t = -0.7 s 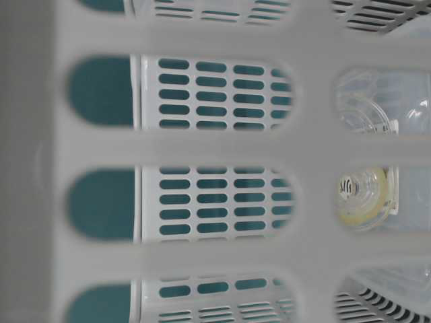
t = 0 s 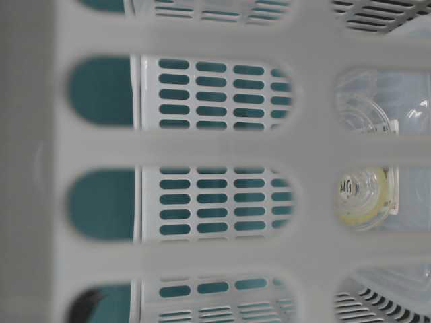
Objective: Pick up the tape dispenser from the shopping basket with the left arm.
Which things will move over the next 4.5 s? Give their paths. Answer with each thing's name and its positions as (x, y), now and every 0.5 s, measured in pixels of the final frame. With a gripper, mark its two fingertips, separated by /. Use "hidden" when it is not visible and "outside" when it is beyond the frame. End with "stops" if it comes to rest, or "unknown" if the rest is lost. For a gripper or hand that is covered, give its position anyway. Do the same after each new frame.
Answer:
clear tape dispenser with yellowish tape: (354, 155) (354, 155) (354, 155) (276, 150) (119, 145) (57, 152) (64, 150) (68, 149) (72, 148) (74, 147)
black robot gripper: (108, 295)/(77, 320) (180, 236)/(181, 264) (286, 183)/(309, 224) (297, 155)/(320, 194) (114, 151)/(133, 165) (28, 150)/(45, 163) (32, 147)/(49, 161) (36, 146)/(54, 159) (38, 145)/(57, 158) (40, 144)/(59, 157)

